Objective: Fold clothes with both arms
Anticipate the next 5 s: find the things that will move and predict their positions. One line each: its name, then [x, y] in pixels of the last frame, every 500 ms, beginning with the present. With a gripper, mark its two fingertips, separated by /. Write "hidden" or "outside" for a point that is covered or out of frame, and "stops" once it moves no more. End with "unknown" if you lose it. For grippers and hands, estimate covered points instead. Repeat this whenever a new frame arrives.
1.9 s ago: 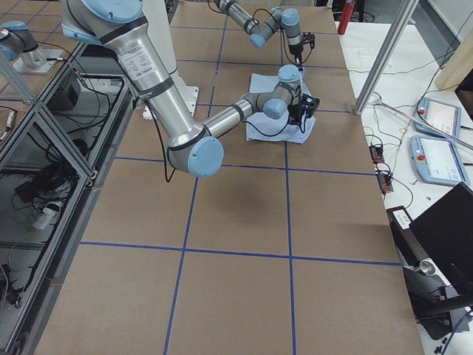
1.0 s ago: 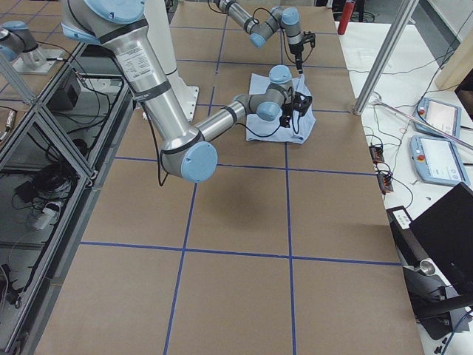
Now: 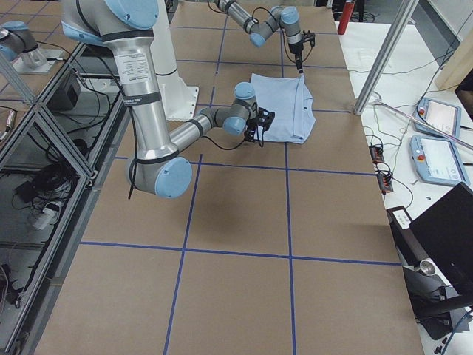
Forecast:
light blue shirt: [280, 109] [280, 109] [280, 109] [274, 113] [269, 116] [261, 119] [234, 123] [227, 125] stops
robot's left gripper: [301, 64]/[301, 73] [301, 64]/[301, 73] [301, 64]/[301, 73] [301, 64]/[301, 73] [301, 64]/[301, 73] [301, 64]/[301, 73] [300, 64]/[300, 73] [300, 63]/[300, 72] [293, 64]/[292, 72] [273, 71]/[275, 78] [246, 80]/[250, 88]
robot's right gripper: [261, 127]/[253, 141] [255, 126]/[248, 140] [253, 130]/[247, 142] [251, 137]/[250, 140] [248, 137]/[248, 137] [222, 137]/[222, 137] [184, 128]/[184, 128] [174, 124]/[171, 130] [205, 113]/[197, 127] [229, 105]/[222, 121] [235, 106]/[228, 122]

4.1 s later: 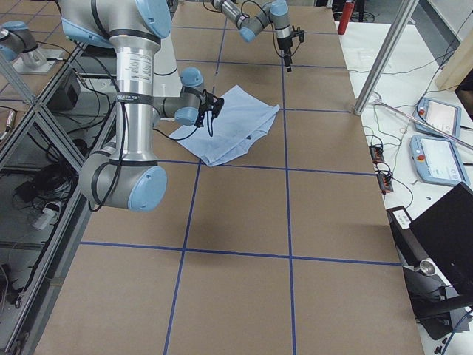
light blue shirt: [225, 125] [225, 125] [225, 125] [225, 125] [225, 125] [225, 125] [233, 121] [241, 116] [252, 112] [265, 108] [271, 106]
robot's left gripper: [290, 65]/[290, 72] [269, 72]/[271, 79] [243, 82]/[248, 89] [237, 83]/[242, 92] [235, 84]/[240, 92] [235, 88]/[237, 92] [235, 89]/[235, 89] [251, 82]/[251, 82] [278, 77]/[278, 77] [303, 79]/[303, 79] [313, 82]/[313, 83]
robot's right gripper: [210, 111]/[202, 126] [231, 104]/[224, 121] [235, 106]/[228, 122] [237, 106]/[230, 122] [238, 106]/[231, 122] [238, 106]/[231, 122] [238, 105]/[231, 122] [243, 103]/[236, 120] [245, 101]/[238, 118] stops

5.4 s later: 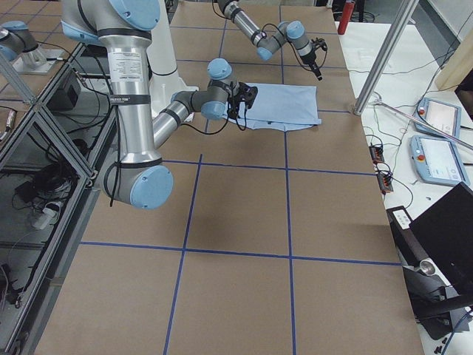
robot's left gripper: [317, 74]/[320, 80] [318, 65]/[321, 72] [309, 56]/[310, 64] [299, 53]/[299, 60] [298, 54]/[298, 60] [298, 54]/[297, 61] [298, 54]/[297, 61] [298, 54]/[297, 61] [297, 55]/[296, 62] stops
robot's right gripper: [246, 100]/[239, 117] [247, 105]/[241, 121] [250, 99]/[246, 113] [242, 99]/[241, 111] [235, 103]/[235, 113] [232, 106]/[233, 115] [231, 109]/[232, 117] [231, 111]/[232, 119] [232, 113]/[233, 121] [232, 119]/[233, 127] [237, 112]/[238, 121]

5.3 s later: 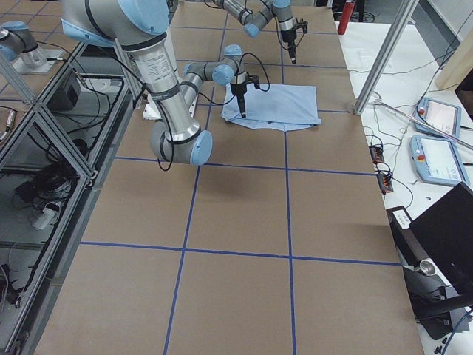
robot's right gripper: [242, 109]/[244, 118] [244, 110]/[246, 119] [241, 113]/[243, 122] [241, 115]/[243, 124] [243, 117]/[244, 126] [243, 115]/[244, 124] [243, 114]/[244, 123] [241, 116]/[242, 125] [241, 118]/[242, 126] [242, 120]/[243, 128] [244, 123]/[245, 132]

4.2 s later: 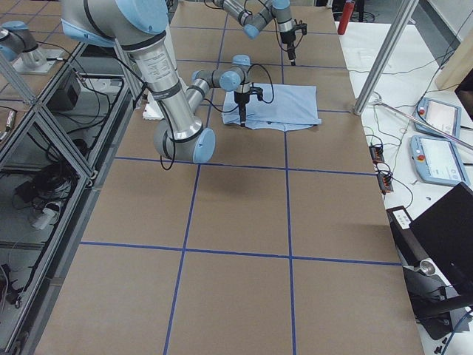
robot's left gripper: [294, 60]/[293, 66] [293, 61]/[293, 67] [292, 62]/[292, 68] [292, 62]/[291, 68] [279, 67]/[280, 72] [253, 70]/[256, 75] [234, 77]/[238, 84] [230, 78]/[235, 85] [228, 79]/[232, 87] stops
robot's right gripper: [242, 118]/[243, 127] [243, 121]/[244, 130] [245, 125]/[246, 134] [248, 118]/[248, 128] [249, 103]/[249, 114] [247, 97]/[246, 109] stops

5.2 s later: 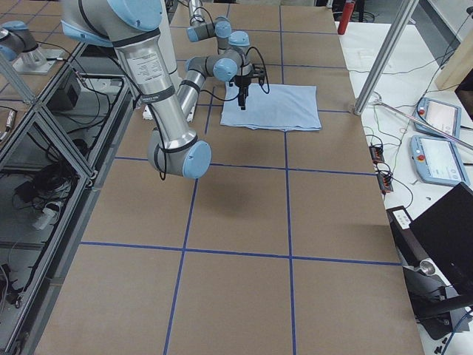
robot's left gripper: [228, 82]/[231, 87] [228, 83]/[230, 87] [229, 86]/[229, 86] [228, 85]/[228, 85] [226, 80]/[226, 80] stops
robot's right gripper: [246, 97]/[243, 110] [246, 98]/[243, 111] [246, 98]/[243, 110] [246, 99]/[243, 111] [239, 98]/[233, 110] [229, 104]/[220, 115] [228, 113]/[219, 123] [231, 113]/[221, 123] [232, 112]/[222, 122] [229, 111]/[220, 122] [225, 113]/[215, 123]

